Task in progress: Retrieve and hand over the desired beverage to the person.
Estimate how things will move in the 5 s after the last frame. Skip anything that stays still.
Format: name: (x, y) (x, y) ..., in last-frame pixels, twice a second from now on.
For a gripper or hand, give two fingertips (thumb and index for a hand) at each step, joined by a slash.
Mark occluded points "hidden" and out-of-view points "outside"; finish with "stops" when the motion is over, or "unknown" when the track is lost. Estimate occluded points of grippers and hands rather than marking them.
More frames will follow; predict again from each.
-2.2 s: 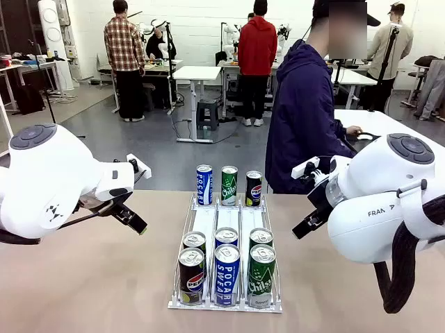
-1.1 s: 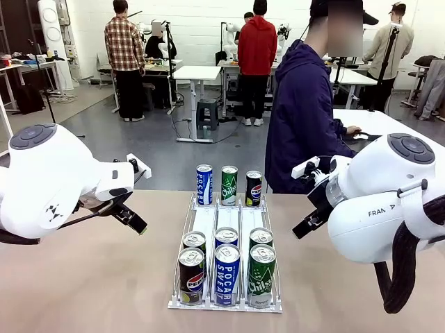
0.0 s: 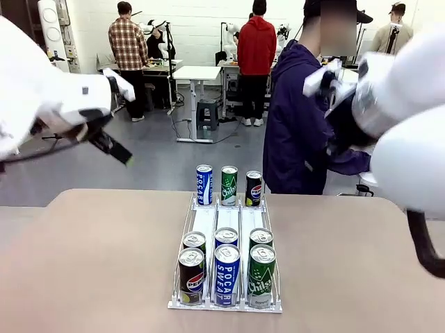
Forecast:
black serving tray: hidden (362, 139) (350, 136) (332, 136) (293, 135) (254, 133) (237, 133) (228, 136) (220, 140) (217, 143) (222, 142)
hand on the left: outside (383, 148)/(386, 154) (353, 141)/(358, 146) (307, 135)/(310, 141) (253, 130)/(252, 136) (213, 126)/(208, 131) (193, 124)/(186, 131) (179, 123)/(172, 133) (165, 126)/(159, 138) (158, 132)/(154, 143) (166, 131)/(161, 142)
hand on the right: outside (351, 123)/(357, 124) (350, 123)/(360, 123) (350, 126)/(360, 126) (325, 131)/(333, 133) (295, 133)/(302, 136) (285, 133)/(291, 138) (282, 134)/(288, 140) (277, 135)/(284, 142) (273, 137)/(280, 144) (277, 136)/(283, 145)
robot's left gripper: (130, 165)/(106, 147) (120, 143)/(94, 122) (120, 145)/(99, 132) (35, 110)/(27, 117) (12, 108)/outside stops
robot's right gripper: (338, 146)/(309, 167) (338, 120)/(306, 143) (355, 128)/(326, 147) outside outside outside stops

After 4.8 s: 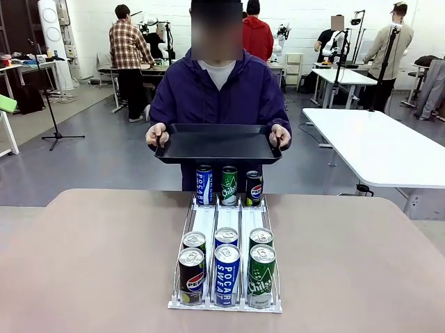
blue Pocari Sweat can: (204, 185) (204, 185) (204, 185) (204, 185) (204, 184) (204, 167) (204, 140) (205, 144) (204, 169) (204, 185) (204, 185)
black serving tray: (218, 144) (229, 140) (237, 140) (239, 142) (239, 143) (239, 144) (238, 143) (239, 142) (239, 143) stops
hand on the left: (160, 133)/(155, 144) (176, 129)/(171, 139) (184, 129)/(179, 139) (191, 144)/(200, 149) (197, 162)/(217, 164) (198, 150)/(214, 154) (198, 121)/(215, 124) (199, 124)/(216, 128) (199, 149)/(215, 155) (197, 162)/(208, 168) (190, 139)/(182, 150)
hand on the right: (273, 137)/(280, 145) (282, 133)/(288, 144) (285, 134)/(293, 146) (284, 137)/(293, 147) (283, 136)/(292, 147) (283, 136)/(292, 146) (282, 136)/(291, 146) (282, 135)/(291, 146) (283, 135)/(292, 146) (285, 137)/(294, 147) (286, 139)/(295, 149)

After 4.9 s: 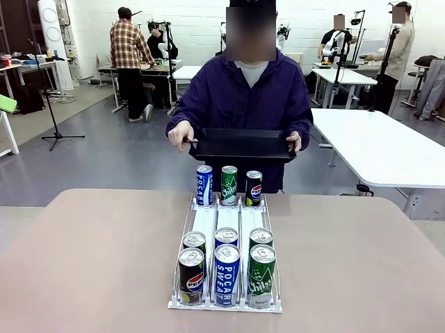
black serving tray: (242, 146) (238, 147) (231, 149) (232, 147) (237, 145) (238, 143) (238, 142) stops
hand on the left: (191, 139)/(181, 151) (188, 139)/(183, 149) (180, 140)/(177, 150) (181, 137)/(178, 148) (186, 134)/(183, 144) (189, 132)/(184, 143) outside outside outside outside outside
hand on the right: (287, 139)/(296, 149) (282, 140)/(291, 150) (275, 141)/(284, 151) (276, 140)/(285, 151) (281, 138)/(290, 148) (283, 136)/(291, 147) (283, 134)/(292, 145) stops
robot's left gripper: (15, 110)/(1, 119) (15, 110)/(1, 119) (44, 124)/(30, 129) (161, 168)/(129, 170) (192, 199)/(151, 195) (193, 198)/(151, 195) (197, 204)/(155, 201) (229, 245)/(186, 239) (239, 252)/(196, 250) (252, 255)/(209, 253) (250, 256)/(207, 253)

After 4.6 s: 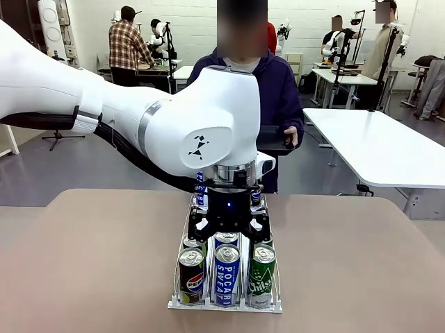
blue Pocari Sweat can: (226, 275) (226, 275) (226, 275) (226, 275) (226, 275) (226, 275) (224, 275) (222, 266) (215, 224) (222, 163) (225, 148)
blue Pocari Sweat can: (225, 257) (225, 257) (225, 257) (225, 257) (225, 257) (225, 257) (225, 257) (225, 259) (225, 272) stops
hand on the left: outside outside outside outside outside outside outside outside (191, 121)/(188, 130) (186, 121)/(185, 133) (177, 124)/(172, 135)
hand on the right: (285, 131)/(293, 143) (284, 131)/(293, 143) (283, 131)/(292, 143) (282, 131)/(291, 143) (283, 131)/(292, 143) (284, 131)/(293, 144) (286, 132)/(295, 143) (290, 130)/(298, 143) (295, 129)/(302, 142) stops
robot's left gripper: (251, 255)/(208, 253) (250, 257)/(208, 253) (250, 257)/(208, 254) (248, 255)/(206, 252) (246, 256)/(205, 253) (236, 260)/(212, 259) (234, 258)/(218, 257) (238, 258)/(213, 256) (234, 216)/(205, 213) (237, 142)/(207, 140) (240, 125)/(211, 124)

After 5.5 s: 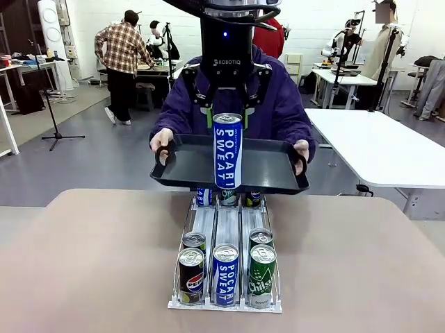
blue Pocari Sweat can: (227, 151) (227, 151) (227, 151) (209, 144) (191, 139) (189, 149) (195, 157) (196, 160) (199, 147) (205, 125) (209, 123)
black serving tray: (229, 164) (227, 171) (224, 172) (225, 173) (229, 173) (231, 172) (234, 173) (234, 174) (235, 162) (235, 139) (234, 134)
hand on the left: (165, 143)/(161, 154) (157, 152)/(154, 163) (154, 153)/(152, 165) (156, 153)/(154, 165) (160, 150)/(158, 162) (163, 149)/(160, 161) (165, 151)/(163, 163) (166, 152)/(164, 163) (170, 140)/(167, 151) (176, 122)/(175, 131) (184, 121)/(181, 130)
hand on the right: (296, 146)/(300, 163) (289, 153)/(297, 167) (288, 153)/(295, 168) (291, 154)/(298, 169) (297, 156)/(303, 171) (299, 156)/(306, 171) (300, 158)/(307, 172) (297, 161)/(306, 173) (301, 149)/(306, 163) (294, 129)/(301, 143) (284, 128)/(292, 139)
robot's left gripper: (243, 127)/(214, 126) (243, 127)/(213, 126) (243, 127)/(213, 126) (225, 124)/(199, 122) (200, 120)/(177, 120) (200, 133)/(178, 134) (209, 137)/(181, 138) (212, 134)/(177, 134) (211, 125)/(175, 124) (175, 124)/(138, 119) (169, 138)/(133, 133)

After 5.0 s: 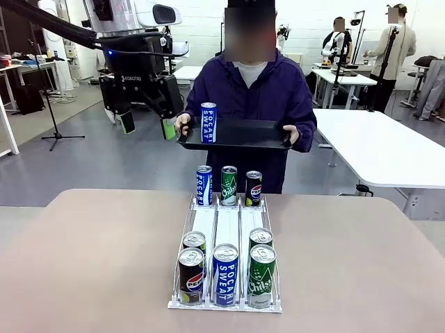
blue Pocari Sweat can: (209, 123) (210, 135) (209, 137) stops
green Chilsung cider can: (229, 186) (229, 186) (229, 186) (229, 186) (229, 186) (229, 186) (229, 177) (229, 160) (228, 139) (229, 143) (229, 165)
black serving tray: (234, 134) (235, 145) stops
hand on the left: (184, 121)/(181, 130) (186, 132)/(184, 140) (184, 133)/(181, 142) (194, 131)/(189, 139) (204, 129)/(197, 137) (231, 157)/(218, 166) (235, 156)/(223, 165) (235, 138)/(222, 146) (235, 115)/(221, 123) (235, 120)/(221, 127) (236, 143)/(223, 150)
hand on the right: (284, 128)/(292, 139) (280, 137)/(289, 149) stops
robot's left gripper: (169, 138)/(133, 133) (169, 129)/(134, 125) (75, 102)/(51, 101) (35, 117)/(14, 122) stops

